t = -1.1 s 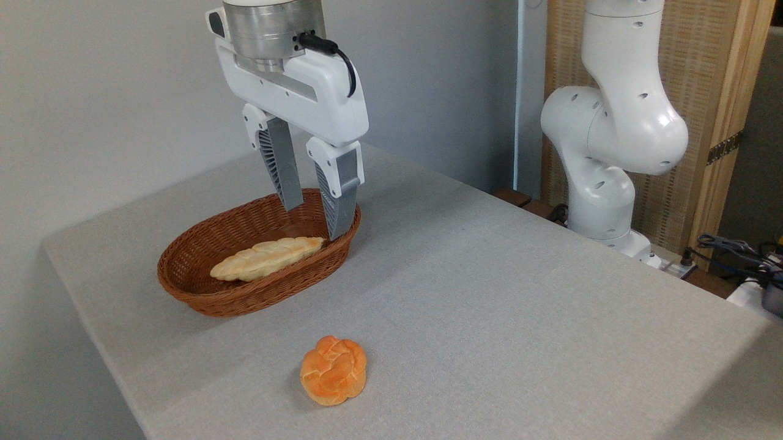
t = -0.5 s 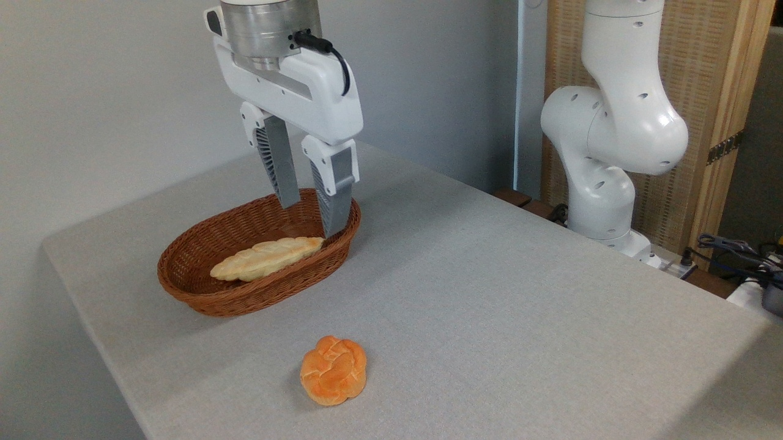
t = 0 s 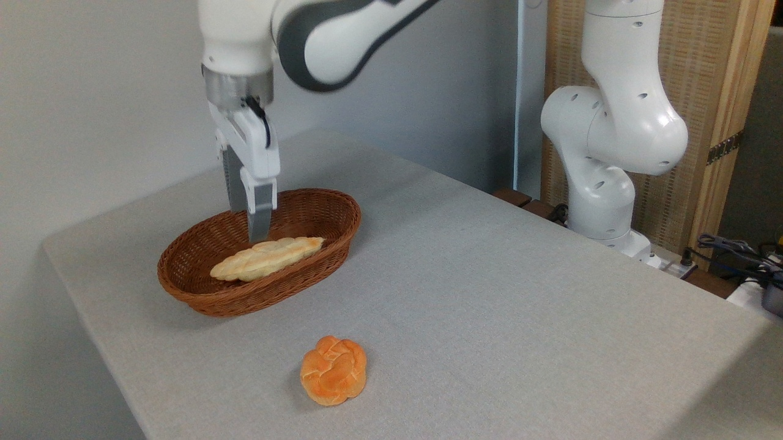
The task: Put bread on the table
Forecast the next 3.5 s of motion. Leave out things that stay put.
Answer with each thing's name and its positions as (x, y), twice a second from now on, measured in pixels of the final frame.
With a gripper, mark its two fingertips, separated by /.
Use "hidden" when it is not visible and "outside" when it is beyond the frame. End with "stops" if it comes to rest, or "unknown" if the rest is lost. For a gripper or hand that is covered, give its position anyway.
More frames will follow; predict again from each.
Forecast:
long pale bread: (268, 259) (269, 261) (268, 262) (259, 254) (294, 242) (361, 231) (409, 263) (415, 298)
robot gripper: (237, 211)/(258, 241) (259, 241)/(279, 268) (264, 250)/(280, 273) (253, 245)/(267, 266) (285, 237)/(299, 256) (352, 229)/(366, 246) (401, 260)/(416, 280) (395, 259)/(418, 284)

